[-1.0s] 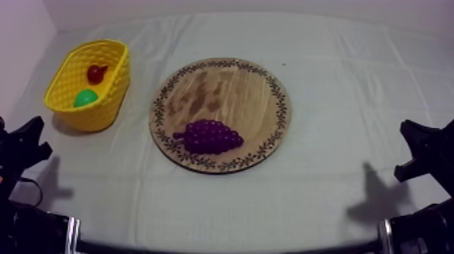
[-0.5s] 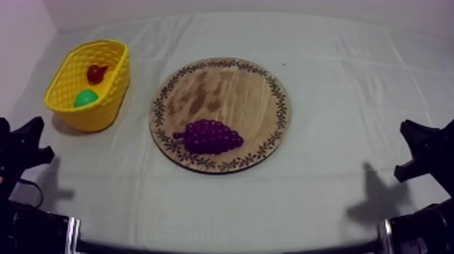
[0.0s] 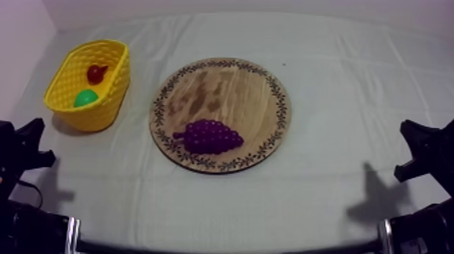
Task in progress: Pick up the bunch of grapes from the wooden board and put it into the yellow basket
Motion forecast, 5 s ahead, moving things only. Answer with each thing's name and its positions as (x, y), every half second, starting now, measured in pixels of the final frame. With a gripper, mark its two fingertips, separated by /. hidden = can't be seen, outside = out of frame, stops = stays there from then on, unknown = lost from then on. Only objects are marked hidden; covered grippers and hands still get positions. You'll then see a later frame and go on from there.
robot's left gripper: (44, 124)/(44, 124) (46, 114)/(46, 114) (47, 57)/(47, 57) outside outside (168, 58)/(168, 58) (167, 68)/(180, 87) (161, 67)/(184, 120) (180, 92)/(196, 140) (191, 113)/(201, 158) (200, 113)/(210, 156)

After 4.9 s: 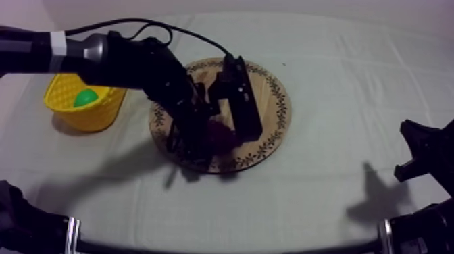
purple bunch of grapes: (210, 137) (210, 138) (207, 130) (179, 104) (128, 77) (92, 47) (82, 59) (93, 72) (104, 79) stops
robot's left gripper: (200, 112)/(210, 156) (203, 115)/(211, 156) (205, 114)/(213, 144) (183, 91)/(193, 121) (121, 74)/(135, 104) (82, 40)/(105, 55) (74, 57)/(98, 64) (72, 64)/(97, 70) (63, 53)/(93, 56) (42, 41)/(44, 40) (15, 73)/(15, 73)

